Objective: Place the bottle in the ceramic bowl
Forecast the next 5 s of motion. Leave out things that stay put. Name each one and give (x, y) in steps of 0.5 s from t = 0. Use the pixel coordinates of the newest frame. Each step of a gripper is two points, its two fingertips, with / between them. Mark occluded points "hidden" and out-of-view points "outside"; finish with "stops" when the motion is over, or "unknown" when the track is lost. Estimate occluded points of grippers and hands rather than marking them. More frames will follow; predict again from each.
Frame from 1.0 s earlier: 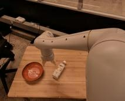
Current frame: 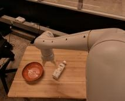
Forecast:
white plastic bottle: (59, 71) (59, 71) (59, 71) (59, 71) (59, 71) (59, 71) (59, 71) (59, 70) (59, 70) (54, 66) (49, 63)
robot's right gripper: (44, 67)/(56, 65) (44, 67)/(56, 65) (44, 67)/(56, 65) (44, 67)/(56, 65) (48, 68)/(59, 68) (53, 69)/(63, 70) (54, 69)/(65, 71) (55, 70)/(64, 71) (57, 71)/(61, 71) (57, 67)/(57, 67) (49, 65)/(50, 65)

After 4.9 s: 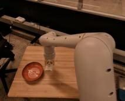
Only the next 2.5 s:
white plastic bottle: (50, 63) (45, 64) (40, 64) (36, 65) (34, 65) (33, 65)
robot's right gripper: (51, 65)/(51, 65) (44, 65)/(45, 65) (39, 66)/(40, 66) (33, 67)/(39, 65) (27, 68)/(39, 62) (26, 68)/(38, 62)

